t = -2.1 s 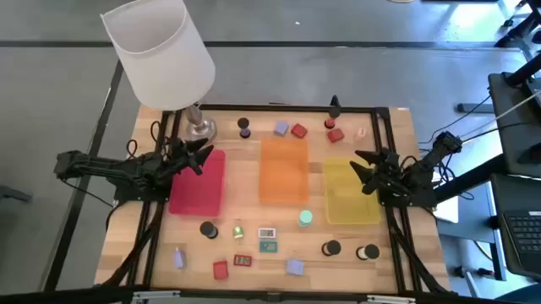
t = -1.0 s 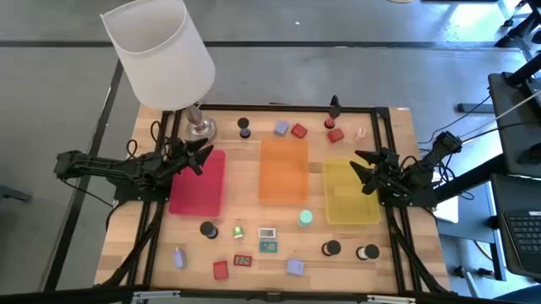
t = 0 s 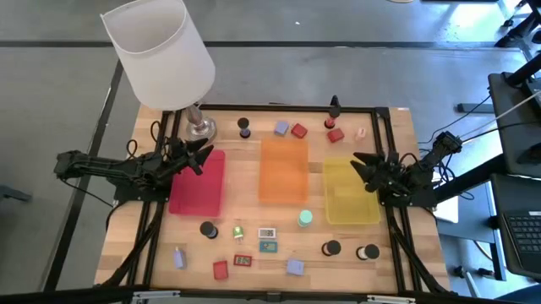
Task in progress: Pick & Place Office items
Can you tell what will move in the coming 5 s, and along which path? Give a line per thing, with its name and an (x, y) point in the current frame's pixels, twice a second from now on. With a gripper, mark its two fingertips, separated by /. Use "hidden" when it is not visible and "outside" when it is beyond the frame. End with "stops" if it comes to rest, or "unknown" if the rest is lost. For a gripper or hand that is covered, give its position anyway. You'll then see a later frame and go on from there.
robot's left gripper: (209, 140)/(214, 146) (208, 139)/(213, 145) (207, 137)/(212, 142) (196, 129)/(203, 132) (192, 128)/(199, 129) (193, 128)/(199, 129) (193, 128)/(200, 129) (192, 128)/(199, 129) (192, 127)/(200, 129) (189, 127)/(198, 129) (188, 127)/(196, 128)
robot's right gripper: (352, 161)/(354, 154) (354, 156)/(354, 154) (356, 150)/(358, 149) (374, 129)/(381, 128) (384, 116)/(393, 114) (354, 134)/(363, 123) (359, 108)/(372, 105) (348, 124)/(360, 126) (345, 127)/(361, 128) (352, 126)/(369, 129) (353, 132)/(370, 135)

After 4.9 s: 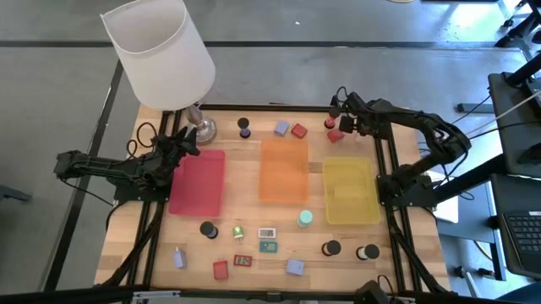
small pink charger plug: (359, 134) hidden hidden hidden hidden hidden hidden hidden hidden (336, 180) (336, 180)
robot's right gripper: (353, 131)/(370, 135) (354, 134)/(369, 137) (357, 136)/(366, 139) (355, 137)/(362, 138) (337, 146)/(344, 146) (335, 184)/(341, 182) (334, 187)/(340, 184) (334, 184)/(341, 181) (330, 180)/(341, 175) (330, 157)/(339, 146) (334, 142)/(347, 133)

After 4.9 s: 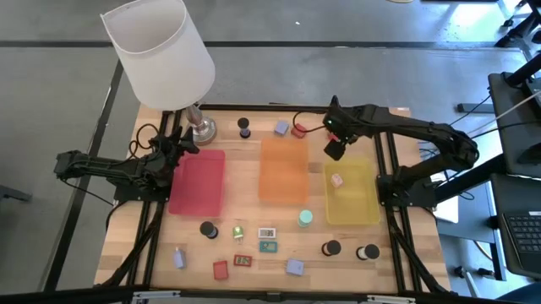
robot's right gripper: (335, 145)/(344, 134) (329, 136)/(346, 130) (327, 132)/(344, 124) (327, 135)/(342, 128) (326, 134)/(341, 125) (327, 132)/(342, 124) (327, 136)/(342, 129) (327, 136)/(342, 129) (330, 140)/(344, 133) (331, 140)/(343, 135) (336, 138)/(348, 133)

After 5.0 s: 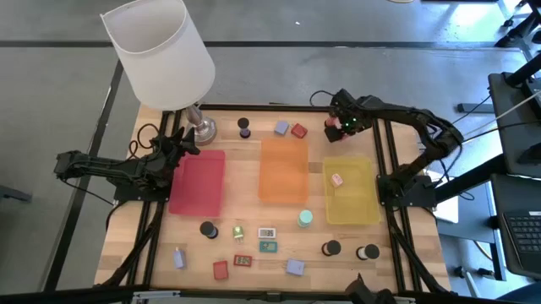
red charger block: (344, 133) hidden hidden hidden hidden (347, 172) stops
robot's right gripper: (336, 138)/(348, 133) (335, 148)/(348, 145) (345, 175)/(358, 175) (341, 172)/(354, 174) (340, 172)/(355, 174) (345, 169)/(362, 168) (335, 132)/(351, 130) (327, 119)/(345, 119) (325, 116)/(342, 116) (327, 114)/(342, 113) (330, 114)/(339, 113)

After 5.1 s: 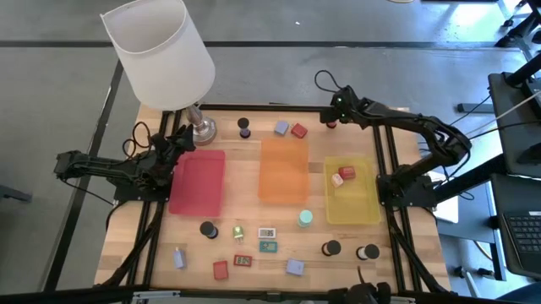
red sand timer with black caps: (333, 117) (315, 106) (294, 139) (287, 150) (285, 152) (288, 153) stops
robot's left gripper: (186, 125)/(193, 124) (186, 125)/(193, 124) (186, 125)/(193, 124) (186, 125)/(193, 124) (186, 125)/(193, 124) (186, 125)/(193, 124) (184, 125)/(192, 124) (192, 125)/(201, 129) (204, 124)/(215, 132) (226, 126)/(238, 137) (233, 121)/(247, 130)
robot's right gripper: (330, 113)/(340, 113) (315, 103)/(323, 101) (295, 138)/(303, 133) (283, 150)/(290, 144) (281, 152)/(288, 145) (286, 155)/(293, 147) (286, 152)/(294, 144) (288, 142)/(299, 133) (295, 126)/(306, 117) stops

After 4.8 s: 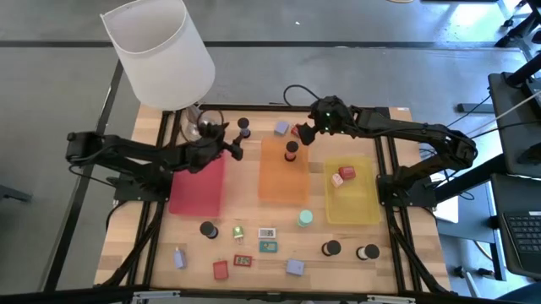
robot's left gripper: (230, 123)/(244, 132) (239, 116)/(254, 123) (242, 114)/(257, 119) (242, 118)/(256, 122) (242, 118)/(256, 122) (241, 118)/(255, 120) (242, 119)/(255, 118) (243, 114)/(256, 113) (245, 118)/(258, 123) (242, 120)/(255, 126) (243, 123)/(256, 130)

